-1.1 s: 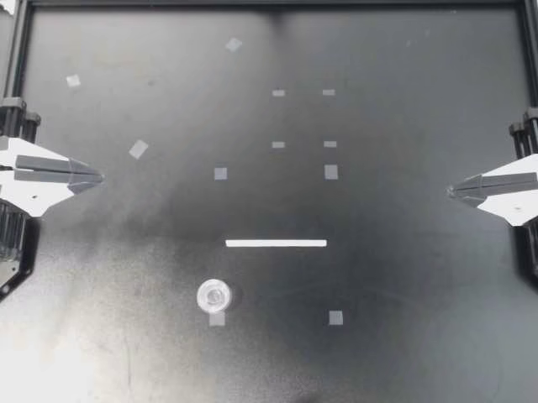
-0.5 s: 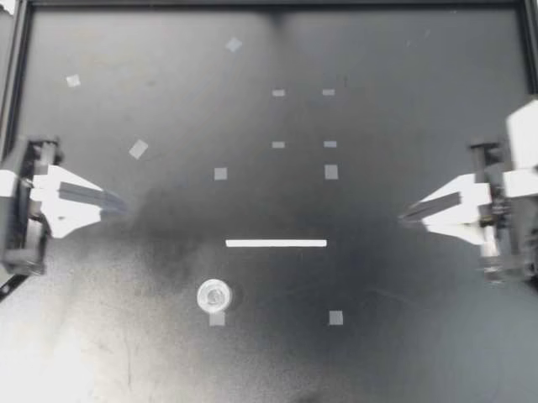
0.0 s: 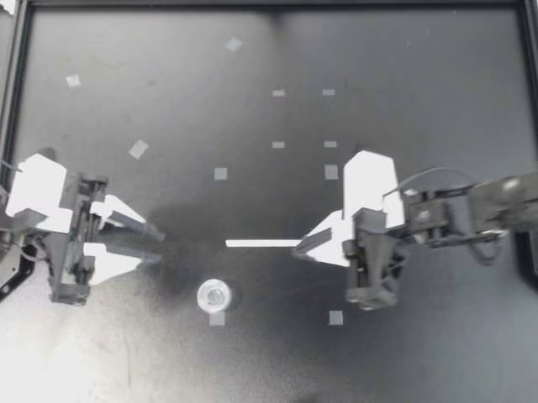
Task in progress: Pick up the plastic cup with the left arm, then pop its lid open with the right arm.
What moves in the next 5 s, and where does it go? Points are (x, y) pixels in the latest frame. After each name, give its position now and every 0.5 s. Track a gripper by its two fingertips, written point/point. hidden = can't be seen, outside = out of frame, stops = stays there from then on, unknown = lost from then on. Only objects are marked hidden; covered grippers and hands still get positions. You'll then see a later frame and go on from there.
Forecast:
clear plastic cup: (214, 296) (214, 296) (214, 296) (214, 296) (214, 296) (210, 297) (208, 298) (221, 276) (244, 242) (265, 228) (264, 229)
clear plastic lid: (214, 296) (214, 296) (214, 296) (214, 296) (214, 296) (215, 297) (215, 299) (227, 276) (248, 241) (268, 227) (266, 228)
robot's left gripper: (155, 233)/(151, 263) (182, 271)/(175, 313) (196, 279)/(190, 320) (200, 280)/(194, 321) (208, 282)/(202, 323) (211, 282)/(206, 323) (207, 283)/(202, 323) (205, 294)/(203, 311) (238, 214)/(240, 232) (259, 223)/(261, 242) (259, 225)/(261, 244)
robot's right gripper: (304, 248)/(304, 248) (257, 287)/(257, 287) (232, 299)/(232, 299) (229, 299)/(229, 299) (227, 295)/(227, 295) (235, 295)/(235, 295) (237, 295)/(237, 295) (243, 293)/(243, 293) (286, 274)/(294, 259) (298, 223)/(297, 222) (290, 232)/(286, 227)

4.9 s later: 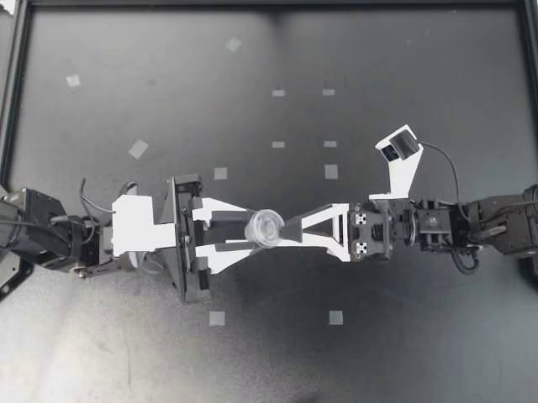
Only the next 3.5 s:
clear plastic cup: (265, 228) (260, 229) (253, 236) stops
clear plastic lid: (268, 228) (259, 228) (240, 233) stops
robot's right gripper: (289, 230)/(286, 227) (294, 228)/(286, 222) (312, 204)/(295, 183) (310, 260)/(301, 198) (310, 266)/(301, 204) stops

